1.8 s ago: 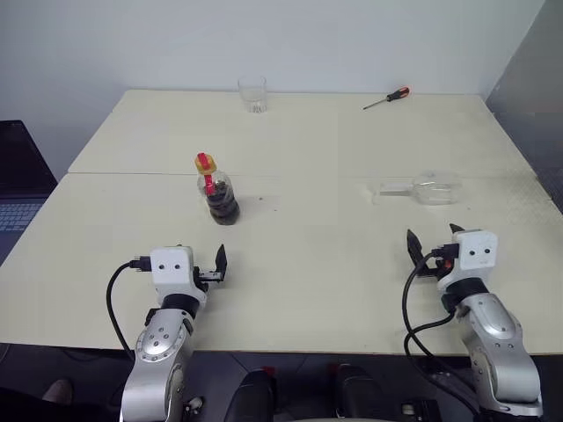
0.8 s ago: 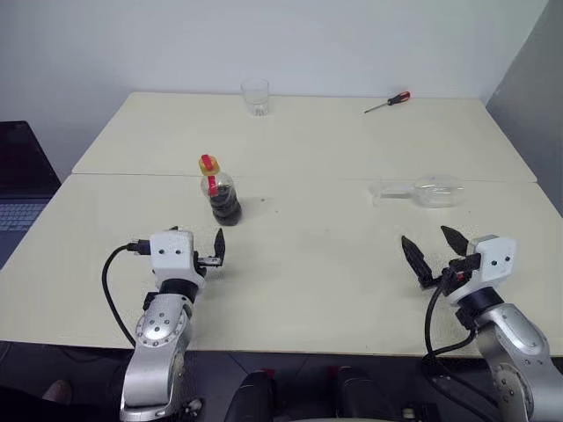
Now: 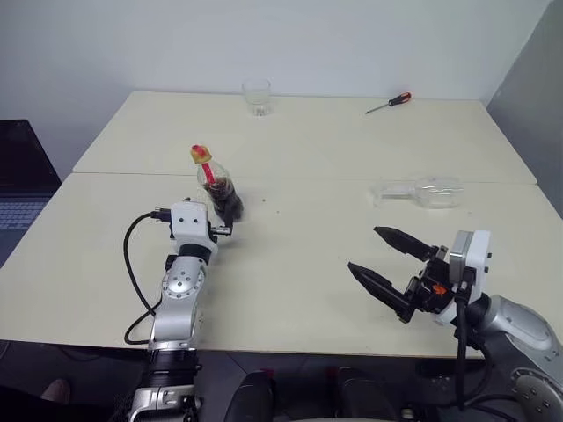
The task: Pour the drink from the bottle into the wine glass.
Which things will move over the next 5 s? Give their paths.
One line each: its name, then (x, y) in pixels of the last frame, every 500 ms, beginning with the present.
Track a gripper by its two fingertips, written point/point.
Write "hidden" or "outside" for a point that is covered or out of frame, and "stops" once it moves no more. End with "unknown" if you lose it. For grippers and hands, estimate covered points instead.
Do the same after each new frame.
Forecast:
plastic bottle of dark drink: (218, 188) (218, 188) (221, 191) (223, 191) (225, 188) (240, 188) (268, 195) (286, 201) stops
yellow bottle cap with red tape: (201, 154) (199, 155) (208, 160) (212, 161) (215, 159) (231, 157) (264, 158) (286, 161) (290, 164) stops
left gripper: (188, 198)/(230, 205) (194, 193)/(234, 199) (201, 191)/(241, 196) (206, 183)/(243, 186) (211, 178)/(242, 181) (233, 178)/(258, 182) (272, 183)/(291, 193) (297, 189)/(311, 203) (302, 192)/(314, 207) stops
right gripper: (347, 263)/(373, 228) (347, 256)/(373, 222) (347, 253)/(374, 221) (348, 251)/(375, 220) (348, 249)/(375, 219) (332, 218)/(360, 187) (297, 183)/(325, 153) (273, 163)/(298, 139) (270, 155)/(287, 140) (271, 157)/(285, 145) (271, 157)/(283, 147)

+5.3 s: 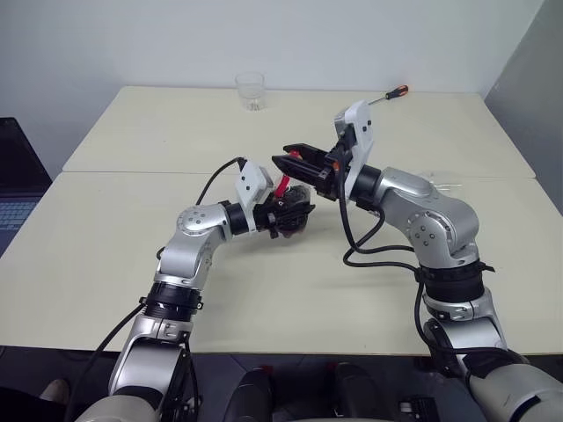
plastic bottle of dark drink: (291, 200) (292, 207) (291, 234) (293, 232) (296, 211) (301, 211) (299, 215) (296, 233) (294, 234) (291, 234) (281, 226)
yellow bottle cap with red tape: (293, 161) (292, 167) (286, 191) (288, 189) (289, 169) (299, 170) (297, 176) (296, 193) (290, 193) (285, 193) (274, 186)
left gripper: (304, 191)/(316, 206) (305, 197)/(317, 212) (310, 220)/(320, 238) (313, 219)/(324, 237) (310, 200)/(323, 215) (315, 200)/(328, 215) (315, 204)/(327, 220) (317, 223)/(327, 241) (315, 223)/(326, 241) (313, 223)/(324, 242) (302, 214)/(314, 231)
right gripper: (271, 157)/(282, 148) (271, 166)/(279, 154) (265, 203)/(264, 179) (267, 216)/(265, 174) (274, 172)/(293, 139) (261, 165)/(283, 140) (264, 163)/(273, 150) (259, 187)/(260, 169) (267, 192)/(267, 162) (274, 197)/(274, 154) (285, 181)/(292, 134)

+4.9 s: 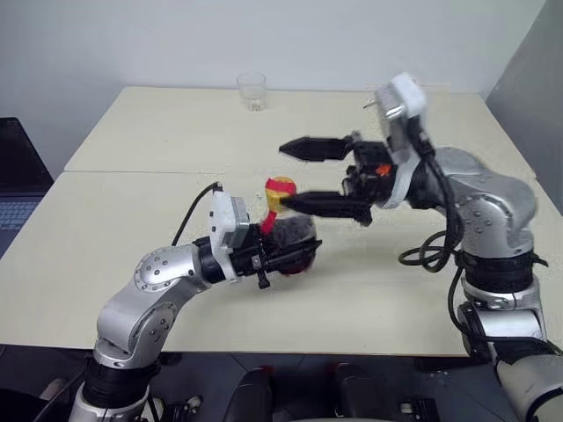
plastic bottle of dark drink: (289, 235) (287, 215) (294, 201) (296, 200) (296, 197) (297, 198) (298, 199) (295, 199) stops
yellow bottle cap with red tape: (281, 193) (282, 177) (292, 165) (296, 164) (296, 160) (298, 160) (300, 160) (297, 161) (297, 160) stops
left gripper: (311, 222)/(323, 242) (303, 203)/(317, 219) (306, 189)/(320, 204) stops
right gripper: (280, 201)/(279, 149) (277, 162)/(296, 123) (268, 138)/(302, 109) (261, 144)/(296, 113) (260, 160)/(292, 127) (276, 163)/(308, 133) (284, 161)/(315, 129) (309, 166)/(339, 135) (307, 168)/(337, 138) (288, 164)/(318, 133) (281, 156)/(314, 127)

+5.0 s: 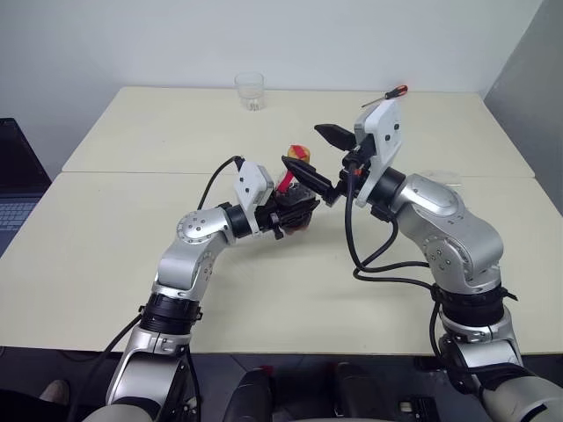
right gripper: (281, 156)/(314, 127) (274, 151)/(308, 120) (285, 154)/(318, 122) (304, 160)/(335, 129) (332, 158)/(364, 132) (319, 168)/(348, 140) (298, 162)/(328, 132) (304, 164)/(335, 134) (310, 165)/(341, 136) (307, 167)/(336, 136) (286, 158)/(316, 128)

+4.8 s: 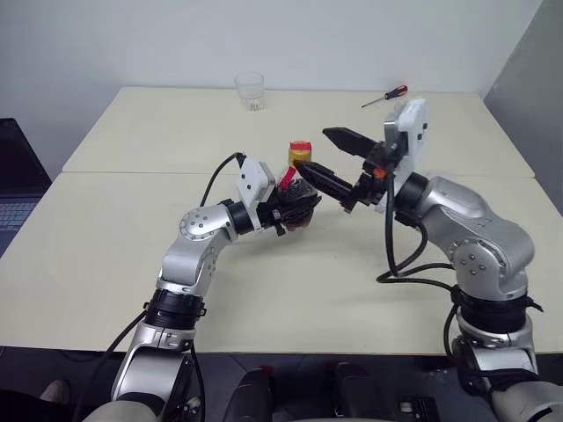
plastic bottle of dark drink: (297, 191) (297, 190) (297, 190) (299, 208) (295, 213) (291, 215) (289, 220) (286, 218) (266, 210) (213, 182) (178, 174)
yellow bottle cap with red tape: (300, 152) (300, 151) (300, 151) (298, 139) (328, 139) (382, 193) (411, 240) (413, 251) hidden hidden hidden
left gripper: (307, 182)/(322, 197) (307, 181)/(322, 196) (307, 180)/(322, 195) (311, 199)/(324, 215) (308, 204)/(320, 220) (305, 206)/(318, 222) (304, 210)/(316, 226) (299, 207)/(312, 223) (275, 198)/(292, 212) (211, 174)/(235, 180) (169, 168)/(195, 169)
right gripper: (293, 161)/(322, 130) (276, 155)/(307, 126) (283, 149)/(300, 132) (284, 140)/(293, 126) (313, 143)/(322, 128) (368, 192)/(380, 183) (401, 236)/(416, 231) (398, 241)/(428, 237) (382, 224)/(419, 214) (330, 210)/(360, 185) (298, 207)/(324, 175)

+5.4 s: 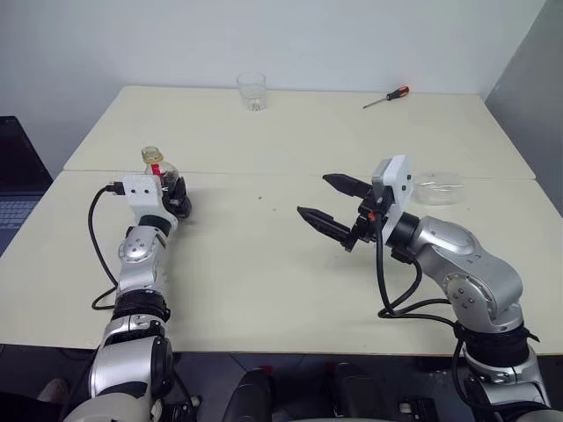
clear wine glass: (417, 189) (417, 189) (417, 189) (417, 189) (417, 189) (417, 189) (415, 188) (413, 187) (414, 187) (344, 141) (303, 113)
left gripper: (157, 177)/(182, 177) (144, 184)/(185, 183) (148, 203)/(193, 204) (214, 220)/(252, 235) (265, 217)/(292, 247) (269, 208)/(297, 237) (269, 201)/(298, 230) (268, 197)/(298, 225) (270, 196)/(300, 224) (246, 205)/(280, 229) (232, 211)/(268, 232)
right gripper: (296, 207)/(322, 177) (303, 208)/(330, 178) (320, 214)/(347, 187) (345, 207)/(379, 192) (366, 192)/(407, 187) (383, 182)/(423, 180) (388, 177)/(427, 176) (385, 178)/(420, 177) (397, 186)/(407, 184) (333, 159)/(345, 158) (295, 143)/(307, 143)

